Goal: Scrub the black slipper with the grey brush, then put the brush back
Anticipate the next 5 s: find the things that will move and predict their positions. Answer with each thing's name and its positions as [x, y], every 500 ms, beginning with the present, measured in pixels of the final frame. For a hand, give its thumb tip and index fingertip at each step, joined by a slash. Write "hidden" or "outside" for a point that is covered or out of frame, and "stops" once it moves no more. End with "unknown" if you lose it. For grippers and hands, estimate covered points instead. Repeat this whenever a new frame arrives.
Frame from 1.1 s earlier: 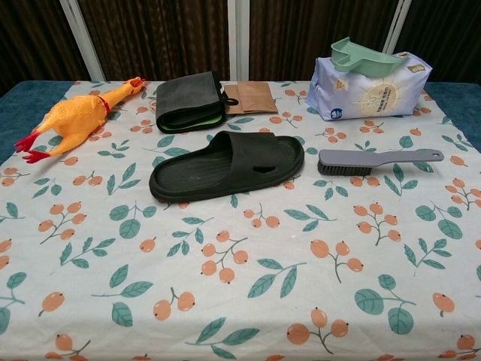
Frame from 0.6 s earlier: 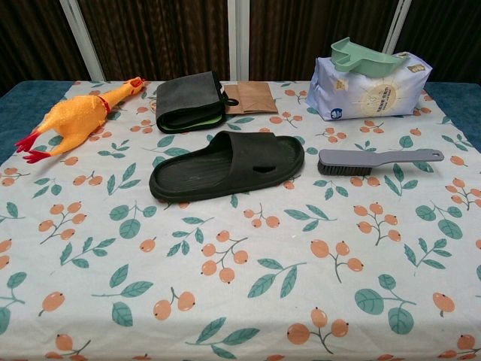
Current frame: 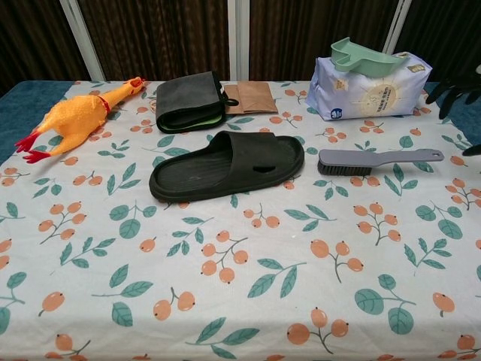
grey brush: [374, 160] [374, 160] [374, 160] [375, 160] [374, 147] [377, 120] [384, 74] [366, 61] [346, 73] [324, 96] [300, 123]
left robot hand: outside outside outside outside outside outside [37, 135]/[72, 53] [113, 134]/[129, 88] [176, 170]/[187, 127] [187, 196]/[203, 141] [190, 200]/[208, 149]
right robot hand: [464, 153]/[428, 102] [419, 170]/[398, 143] [408, 182]/[390, 151] [396, 189]/[382, 153] [385, 179]/[384, 149] [386, 136]/[393, 126] [392, 87]/[402, 81] [374, 73]/[385, 69] [356, 83]/[367, 79] [335, 104]/[346, 100] [310, 128]/[322, 123]

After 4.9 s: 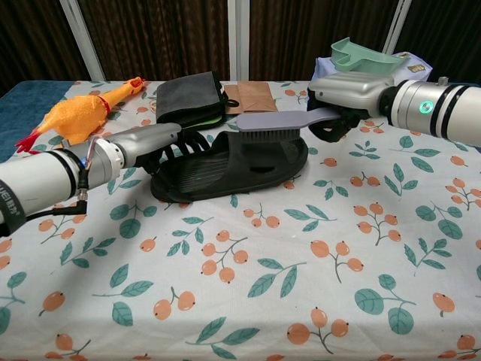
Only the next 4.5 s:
grey brush: [299, 122] [302, 128] [284, 132] [294, 133] [302, 115] [295, 123] [335, 129] [372, 121] [373, 150] [372, 154]
left robot hand: [190, 200]/[208, 149] [186, 202]/[208, 150] [183, 202]/[208, 150] [180, 200]/[206, 149] [180, 191]/[207, 141] [183, 188]/[207, 138] [184, 181]/[203, 132] [187, 150]/[197, 105] [108, 114]/[114, 56] outside
right robot hand: [310, 127]/[322, 123] [313, 133]/[324, 128] [298, 133]/[309, 128] [309, 136]/[320, 130] [314, 120]/[325, 116] [307, 131]/[318, 126] [346, 136]/[357, 131] [381, 131]/[391, 126] [410, 161]/[381, 106] outside

